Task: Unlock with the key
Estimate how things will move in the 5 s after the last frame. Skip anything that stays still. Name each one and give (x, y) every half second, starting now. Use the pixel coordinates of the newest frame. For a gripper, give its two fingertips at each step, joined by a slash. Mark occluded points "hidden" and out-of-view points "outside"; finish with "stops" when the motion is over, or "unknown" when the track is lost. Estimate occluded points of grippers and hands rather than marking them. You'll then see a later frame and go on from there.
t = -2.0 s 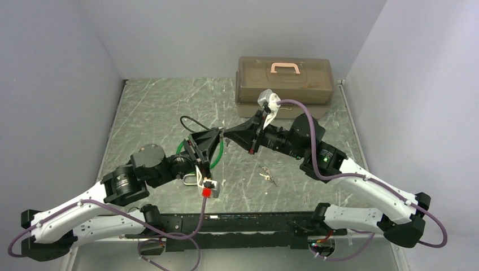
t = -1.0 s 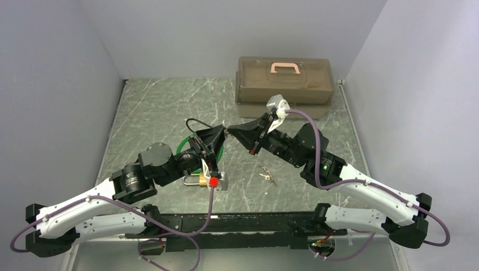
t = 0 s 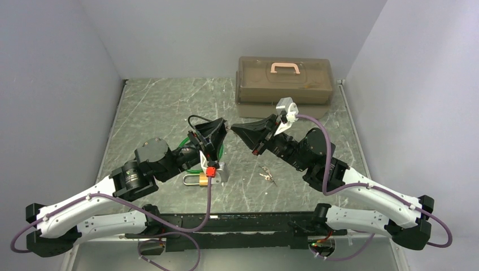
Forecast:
small silver keys on a ring: (230, 129) (228, 130) (227, 131) (228, 131) (228, 131) (226, 132) (225, 133) (225, 136) (228, 144) (246, 151) (251, 152)
small black padlock with cable loop: (207, 124) (205, 124) (203, 124) (204, 125) (205, 126) (203, 126) (201, 127) (204, 132) (207, 139) hidden (212, 184)
robot's left gripper: (225, 122)/(227, 130) (223, 122)/(225, 129) (220, 123)/(222, 131) (221, 128)/(223, 136) (222, 123)/(224, 131) (221, 124)/(223, 133) (220, 127)/(222, 135) (227, 135)/(228, 143) (223, 134)/(225, 142) (225, 172)/(224, 179) (231, 166)/(226, 189)
robot's right gripper: (232, 126)/(232, 126) (229, 125)/(229, 125) (225, 126)/(225, 126) (225, 129)/(225, 129) (226, 126)/(226, 126) (224, 127)/(224, 127) (222, 130)/(222, 130) (216, 130)/(216, 130) (228, 140)/(228, 140) (243, 144)/(243, 144) (250, 144)/(250, 144)

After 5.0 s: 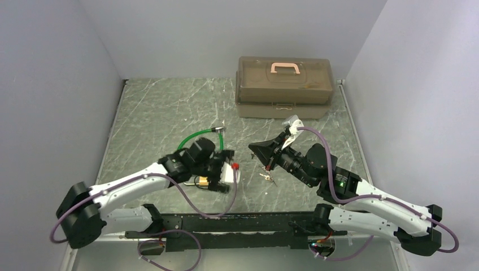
small silver keys on a ring: (251, 152) (240, 152) (239, 151) (239, 152) (239, 153) (235, 156) (232, 159) stops
robot's left gripper: (232, 161)/(229, 185) (245, 141)/(247, 166) (242, 148)/(243, 165) (243, 155)/(243, 157) (240, 156)/(240, 156) (234, 157)/(234, 157) (231, 158)/(231, 158) (230, 163)/(230, 163) (230, 165)/(230, 165) (229, 166)/(229, 166) (231, 158)/(230, 167)
robot's right gripper: (249, 144)/(249, 144) (237, 145)/(237, 145) (236, 143)/(236, 143) (235, 142)/(235, 142) (235, 143)/(235, 143) (238, 143)/(238, 143) (227, 155)/(230, 146) (227, 162)/(229, 154) (228, 160)/(231, 150) (226, 160)/(226, 160) (230, 157)/(230, 157)

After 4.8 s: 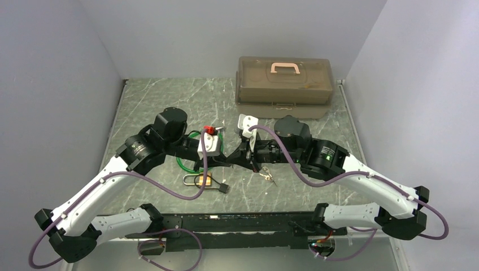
small silver keys on a ring: (230, 163) (235, 163) (234, 160) (232, 157) (230, 158) (230, 152) (229, 155) (227, 158) (226, 160) (229, 158) (233, 156)
robot's left gripper: (230, 164)/(230, 164) (230, 153)/(227, 173) (228, 152)/(228, 163) (229, 155)/(228, 166) (228, 159)/(228, 159) (223, 151)/(223, 151) (219, 159)/(219, 159) (219, 160)/(219, 160) (220, 160)/(220, 160) (220, 152)/(219, 164) (218, 147)/(217, 157)
robot's right gripper: (227, 159)/(227, 159) (235, 158)/(235, 158) (236, 157)/(236, 157) (234, 154)/(234, 154) (231, 154)/(231, 154) (238, 149)/(241, 141) (228, 159)/(232, 145) (226, 164)/(228, 150) (223, 158)/(223, 158) (228, 155)/(228, 155) (230, 156)/(230, 155)

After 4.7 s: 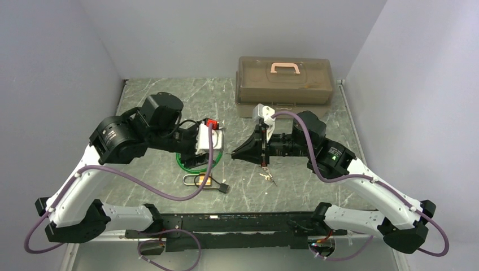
robot's left gripper: (216, 144)/(215, 162) (216, 151)/(216, 156) (224, 148)/(223, 160) (227, 154)/(226, 161) (228, 155)/(227, 160) (227, 153)/(227, 157) (225, 151)/(224, 160) (222, 141)/(221, 155) (224, 150)/(223, 155) (225, 151)/(224, 155) (224, 144)/(224, 153)

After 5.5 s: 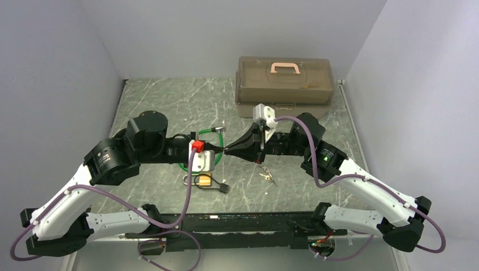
small silver keys on a ring: (225, 152) (228, 152) (226, 163) (223, 164) (222, 163) (221, 159) (220, 151) (218, 135) (215, 122) (218, 115) (217, 116)
robot's left gripper: (222, 149)/(222, 149) (222, 150)/(222, 150) (221, 162)/(221, 162) (214, 163)/(214, 163) (215, 160)/(215, 160) (215, 157)/(215, 157) (217, 137)/(216, 154) (207, 124)/(210, 154) (217, 134)/(217, 151) (213, 131)/(214, 134) (219, 128)/(219, 131)
robot's right gripper: (224, 151)/(224, 149) (236, 152)/(238, 133) (228, 155)/(228, 147) (233, 162)/(233, 144) (223, 169)/(221, 154) (220, 164)/(219, 161) (218, 158)/(218, 158) (217, 136)/(217, 136) (214, 123)/(214, 123) (216, 116)/(216, 116) (216, 117)/(216, 117)

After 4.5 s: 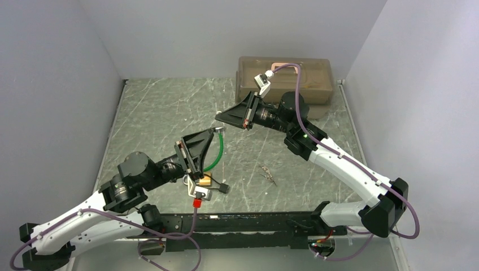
small silver keys on a ring: (218, 115) (217, 116) (217, 117) (218, 115) (216, 118) (215, 125) (222, 142) (229, 159) (232, 160) (232, 155) (229, 154)
robot's left gripper: (214, 131)/(215, 134) (219, 128)/(219, 131) (218, 124)/(218, 125) (217, 123)/(217, 123) (216, 125)/(216, 125) (211, 126)/(211, 126) (213, 134)/(213, 134) (227, 158)/(227, 158) (228, 154)/(228, 154) stops
robot's right gripper: (216, 116)/(216, 116) (215, 117)/(215, 117) (215, 118)/(215, 118) (215, 117)/(215, 117) (215, 120)/(216, 121) (221, 121)/(222, 122) (246, 138)/(248, 120) (248, 153)/(246, 135) (238, 159)/(236, 147) (230, 159)/(229, 151) (228, 154)/(228, 153)

